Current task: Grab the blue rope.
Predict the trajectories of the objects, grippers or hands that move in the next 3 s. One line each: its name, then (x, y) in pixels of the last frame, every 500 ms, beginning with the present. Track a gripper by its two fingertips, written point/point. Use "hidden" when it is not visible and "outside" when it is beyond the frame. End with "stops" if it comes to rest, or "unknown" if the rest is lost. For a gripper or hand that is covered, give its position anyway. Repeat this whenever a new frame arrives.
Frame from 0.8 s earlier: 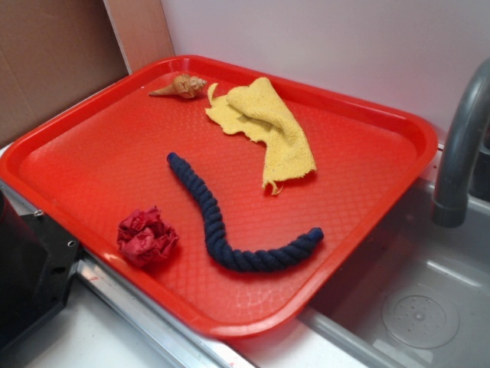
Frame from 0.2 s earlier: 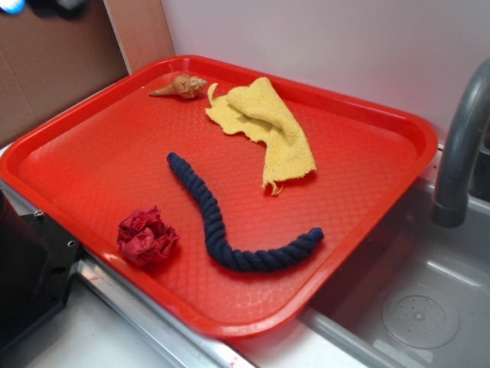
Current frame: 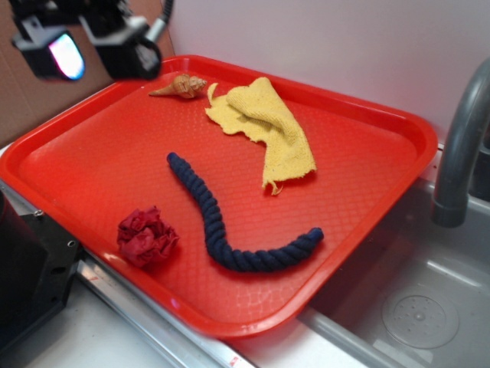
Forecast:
blue rope: (219, 241) (219, 241) (210, 241) (189, 239) (167, 238) (88, 106) (41, 28)
crumpled red paper ball: (147, 237) (147, 237) (144, 235) (136, 232) (129, 228) (121, 222) (117, 219)
robot's right gripper: (78, 75)/(138, 73) (161, 166)/(223, 166) (177, 207)/(236, 215) (192, 218)/(232, 224) (179, 209)/(201, 214) (128, 98)/(143, 102) outside

